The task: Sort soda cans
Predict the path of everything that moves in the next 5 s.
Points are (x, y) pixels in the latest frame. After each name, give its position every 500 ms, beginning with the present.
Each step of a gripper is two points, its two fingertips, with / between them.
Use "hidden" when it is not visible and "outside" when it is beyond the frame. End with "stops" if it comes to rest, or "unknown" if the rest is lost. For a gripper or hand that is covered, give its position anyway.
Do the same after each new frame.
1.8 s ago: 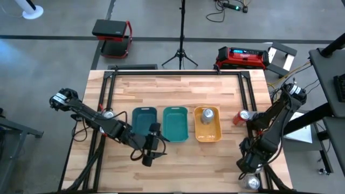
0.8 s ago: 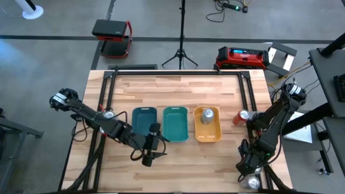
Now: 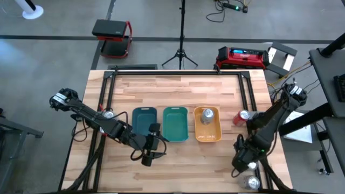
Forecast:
silver soda can: (249, 164) (238, 155) (230, 149) (226, 147) (224, 145) stops
right gripper: (244, 168)/(254, 161) (234, 160)/(242, 151) (226, 154)/(234, 144) (222, 151)/(230, 142) (220, 151)/(229, 140) (220, 152)/(230, 139) (222, 151)/(232, 139) (223, 151)/(233, 139) (223, 151)/(234, 138) (222, 151)/(231, 138) (220, 151)/(229, 138)

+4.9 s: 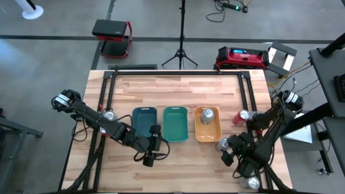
silver soda can: (223, 145) (223, 145) (225, 147) (220, 143) (212, 134) (210, 131) (209, 129) stops
right gripper: (220, 151)/(230, 138) (218, 150)/(227, 139) (220, 151)/(229, 141) (216, 148)/(223, 138) (208, 139)/(216, 129) (206, 136)/(214, 126) (205, 134)/(213, 125) (205, 133)/(212, 124) (204, 132)/(212, 123) stops

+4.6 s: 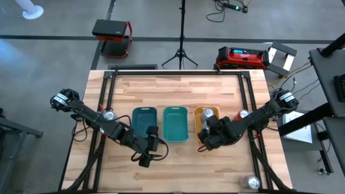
left gripper: (165, 143)/(162, 156) (165, 143)/(162, 156) (164, 148)/(161, 161) (164, 153)/(159, 166) (164, 154)/(159, 167) (163, 154)/(159, 167) (163, 154)/(159, 166) (161, 152)/(159, 164) (139, 140)/(134, 150) (124, 135)/(116, 143) (115, 135)/(103, 140)
right gripper: (204, 132)/(213, 122) (203, 133)/(214, 121) (207, 139)/(216, 126) (211, 145)/(217, 131) (218, 162)/(223, 146) (219, 176)/(222, 161) (219, 187)/(220, 172) (210, 185)/(212, 171) (198, 183)/(199, 169) (194, 181)/(194, 167) (194, 179)/(193, 165)

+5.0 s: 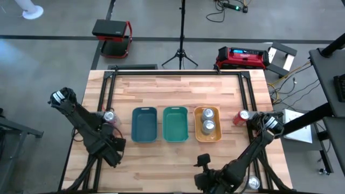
red soda can: hidden (109, 130) (109, 130) (112, 127) (113, 123) (115, 121) stops
silver soda can with red markings: (112, 117) (112, 117) (112, 117) (113, 116) (115, 113) (116, 111) stops
left gripper: (115, 135)/(103, 140) (116, 134)/(102, 137) (116, 132)/(102, 134) (119, 129)/(104, 129) (120, 125)/(106, 125) (122, 122)/(108, 121) (123, 120)/(109, 119) (123, 120)/(109, 118) (122, 120)/(109, 117) stops

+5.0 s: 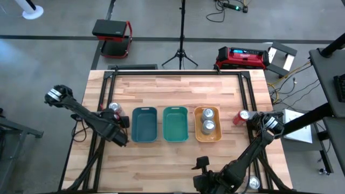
red soda can: (116, 119) (117, 119) (119, 120) (119, 120) (119, 118) (119, 114) (132, 115) (143, 116) hidden (144, 117) (144, 117)
left gripper: (122, 121)/(110, 115) (123, 121)/(112, 115) (124, 122)/(114, 115) (125, 122)/(114, 115) (125, 121)/(114, 114) (125, 117)/(115, 109) (137, 118)/(128, 111) (148, 120)/(138, 112) stops

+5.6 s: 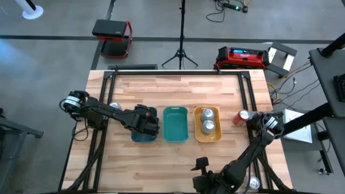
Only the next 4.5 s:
left gripper: (150, 121)/(140, 113) (154, 120)/(140, 109) (153, 120)/(137, 109) (154, 142)/(142, 130) (155, 165)/(146, 150) (154, 161)/(146, 147) (154, 148)/(146, 136) (157, 150)/(147, 138) stops
right gripper: (192, 183)/(190, 170) (192, 183)/(190, 170) (201, 172)/(200, 158) (213, 154)/(213, 139) (226, 136)/(227, 120) (232, 127)/(233, 110) (237, 126)/(237, 110) (239, 126)/(239, 110) stops

